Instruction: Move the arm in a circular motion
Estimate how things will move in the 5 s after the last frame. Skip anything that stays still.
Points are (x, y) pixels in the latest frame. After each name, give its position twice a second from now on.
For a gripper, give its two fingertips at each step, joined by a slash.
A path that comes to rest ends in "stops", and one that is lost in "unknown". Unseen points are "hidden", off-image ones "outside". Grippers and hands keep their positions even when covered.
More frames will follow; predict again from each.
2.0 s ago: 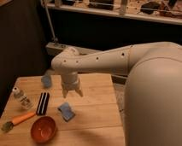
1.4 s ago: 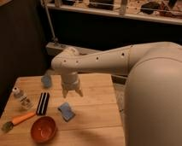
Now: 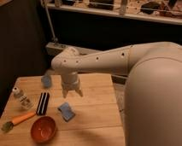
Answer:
robot's right gripper: (63, 96)/(81, 94) (63, 94)/(80, 92) (65, 92)/(82, 90) (69, 93)/(87, 93) (88, 88)/(104, 92) (95, 75)/(110, 80) (85, 66)/(100, 68) (63, 70)/(78, 68) (52, 85)/(67, 79) (57, 100)/(73, 93) (75, 98)/(92, 95)

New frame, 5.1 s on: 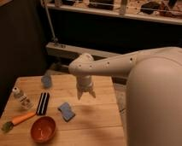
robot's right gripper: (78, 97)/(95, 95) (95, 84)/(111, 86) (96, 68)/(110, 71) (69, 72)/(83, 69) (50, 89)/(65, 82) (58, 107)/(74, 99) (82, 109)/(99, 106) (101, 89)/(118, 91) (95, 73)/(110, 74) (73, 71)/(88, 67) (53, 89)/(67, 80)

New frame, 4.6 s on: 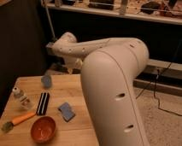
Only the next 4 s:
robot's right gripper: (68, 73)/(83, 69) (53, 92)/(67, 82) (70, 106)/(85, 99) (94, 103)/(111, 101) (111, 81)/(128, 83) (101, 65)/(117, 66) (78, 65)/(93, 61) (60, 81)/(74, 72) (67, 98)/(81, 88)

